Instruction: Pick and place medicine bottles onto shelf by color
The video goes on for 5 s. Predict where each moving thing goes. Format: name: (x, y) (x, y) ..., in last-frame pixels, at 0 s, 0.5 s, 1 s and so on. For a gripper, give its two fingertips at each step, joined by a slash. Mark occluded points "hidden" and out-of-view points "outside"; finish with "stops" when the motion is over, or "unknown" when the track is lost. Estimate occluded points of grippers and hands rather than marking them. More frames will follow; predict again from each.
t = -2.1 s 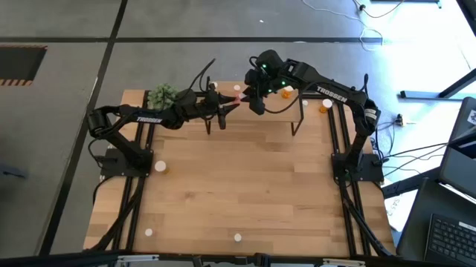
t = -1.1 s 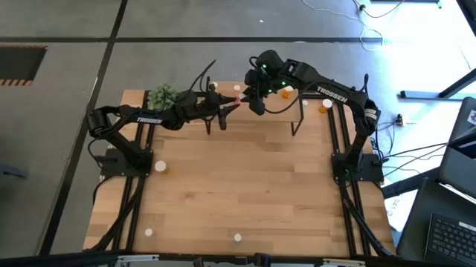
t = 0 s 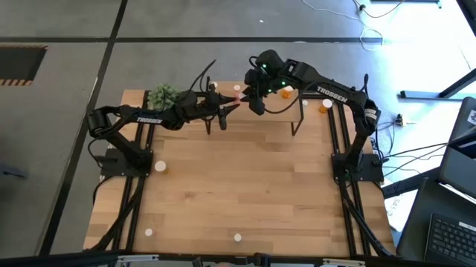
robot's left gripper: (238, 100)/(240, 104) (238, 99)/(240, 104) (238, 100)/(240, 105) (238, 101)/(240, 105) (238, 101)/(240, 105) (238, 101)/(240, 105) (239, 101)/(240, 106) (239, 101)/(240, 105) (238, 100)/(240, 106) (238, 100)/(240, 106) (231, 92)/(234, 99)

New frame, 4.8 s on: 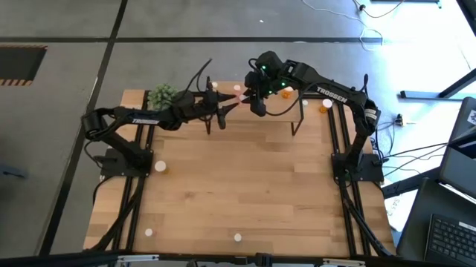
robot's left gripper: (236, 96)/(239, 103) (225, 89)/(228, 96) (218, 91)/(221, 98) (219, 93)/(222, 100) (219, 94)/(223, 101) (219, 94)/(223, 101) (219, 94)/(223, 101) (211, 99)/(214, 105) (204, 119)/(206, 126) (200, 133)/(201, 140) (200, 130)/(201, 137)
robot's right gripper: (242, 102)/(243, 97) (243, 100)/(244, 95) (241, 101)/(243, 96) (239, 101)/(241, 96) (239, 101)/(240, 96) (239, 102)/(240, 96) (237, 100)/(239, 93) (243, 96)/(244, 88) (261, 103)/(263, 95) (280, 114)/(285, 106) (309, 110)/(316, 106)

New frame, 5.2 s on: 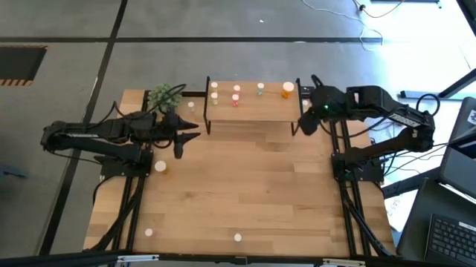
robot's left gripper: (199, 126)/(201, 133) (198, 122)/(201, 129) (198, 128)/(200, 135) (199, 132)/(199, 139) (198, 148)/(195, 156) stops
robot's right gripper: (302, 115)/(308, 110) (284, 141)/(283, 133) (266, 172)/(263, 164) (260, 193)/(256, 185) (246, 222)/(242, 213) (243, 235)/(239, 227) (238, 237)/(236, 228) (235, 239)/(233, 230) (236, 244)/(234, 235) stops

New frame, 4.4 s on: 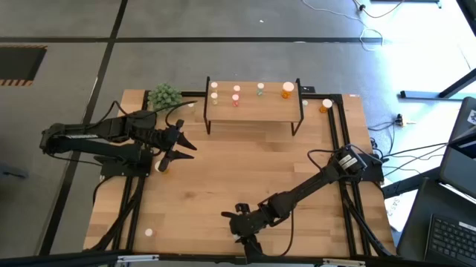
robot's left gripper: (197, 150)/(194, 157) (196, 151)/(194, 158) (196, 150)/(194, 158) (196, 150)/(194, 158) (196, 151)/(194, 158) (196, 151)/(194, 158) (196, 153)/(193, 160) (193, 159)/(189, 166) stops

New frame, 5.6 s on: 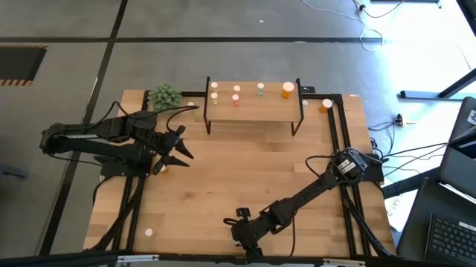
robot's left gripper: (193, 159)/(190, 165) (193, 159)/(190, 165) (193, 159)/(189, 166) (193, 159)/(189, 166) (193, 159)/(189, 166) (188, 154)/(185, 162) (192, 145)/(190, 153) (201, 136)/(200, 144) (209, 134)/(209, 142) (209, 121)/(210, 128) (209, 120)/(210, 128)
robot's right gripper: (236, 245)/(234, 237) (236, 244)/(235, 238) (233, 242)/(232, 235) (230, 233)/(230, 226) (227, 207)/(228, 201) (223, 183)/(224, 177) (225, 153)/(227, 147) (232, 124)/(235, 118) (247, 104)/(251, 100) (253, 95)/(257, 91) (253, 99)/(257, 95)

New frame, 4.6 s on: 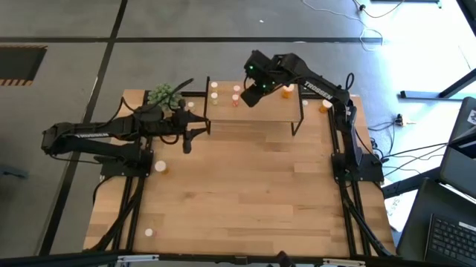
robot's right gripper: (253, 94)/(258, 90) (249, 100)/(253, 96) (249, 98)/(253, 95) (251, 103)/(255, 99) (249, 105)/(253, 101) (248, 104)/(251, 100) (250, 109)/(253, 105) (250, 103)/(253, 98) stops

